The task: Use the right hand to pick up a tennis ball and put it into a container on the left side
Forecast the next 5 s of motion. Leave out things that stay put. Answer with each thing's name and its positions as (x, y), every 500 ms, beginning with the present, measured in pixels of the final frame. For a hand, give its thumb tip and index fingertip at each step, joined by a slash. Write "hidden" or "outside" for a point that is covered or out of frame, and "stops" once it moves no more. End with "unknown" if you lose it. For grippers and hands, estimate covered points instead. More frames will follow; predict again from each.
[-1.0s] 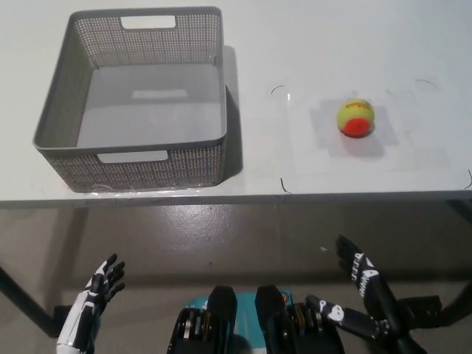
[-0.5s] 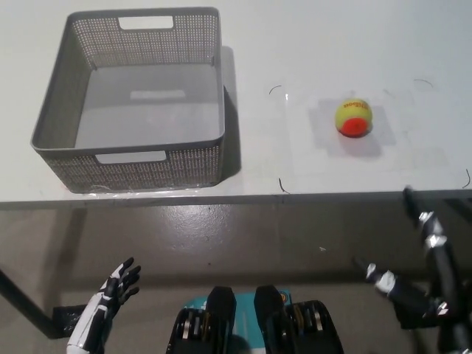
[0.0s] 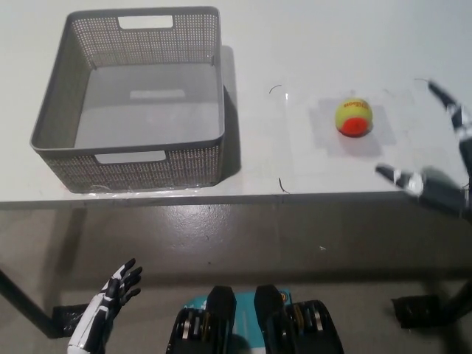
yellow and orange tennis ball: (356, 117) (356, 117) (356, 117) (356, 117) (356, 117) (356, 117) (356, 117) (356, 117) (364, 107) (371, 67) (369, 27)
left robot hand: (115, 280)/(133, 260) (118, 282)/(137, 262) (119, 279)/(139, 259) (120, 277)/(139, 257) (120, 277)/(140, 257) (121, 277)/(141, 257) (121, 274)/(141, 254) (121, 273)/(142, 253) (121, 272)/(141, 252) (120, 265)/(140, 246) (120, 264)/(141, 245)
right robot hand: (377, 169)/(429, 83) (357, 63)/(395, 0) (355, 51)/(386, 3) (335, 82)/(361, 41) (332, 108)/(356, 67) (335, 129)/(356, 88) (339, 140)/(358, 97) (337, 128)/(358, 92) (347, 118)/(367, 86) (353, 76)/(377, 48) (301, 25)/(326, 6)

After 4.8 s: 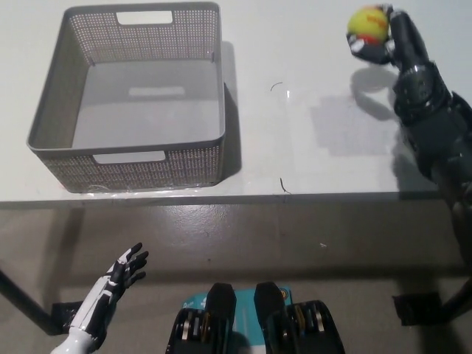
yellow and orange tennis ball: (369, 27) hidden hidden (132, 29) (144, 78) (166, 118) (181, 97) (194, 91) (203, 92) (199, 96) (203, 95)
left robot hand: (119, 263)/(141, 244) (120, 264)/(141, 245) (120, 266)/(142, 247) (120, 269)/(142, 249) (120, 268)/(142, 248) (121, 266)/(143, 247) (121, 265)/(143, 246) (122, 265)/(143, 246) (122, 267)/(143, 249) (122, 276)/(142, 258) (111, 272)/(131, 253)
right robot hand: (349, 35)/(376, 8) (246, 14)/(268, 3) (156, 11)/(173, 0) (118, 50)/(127, 12) (128, 96)/(128, 45) (132, 124)/(141, 64) outside (235, 0)/(273, 0) (277, 91)/(316, 16) (327, 241)/(365, 175) (328, 282)/(364, 226)

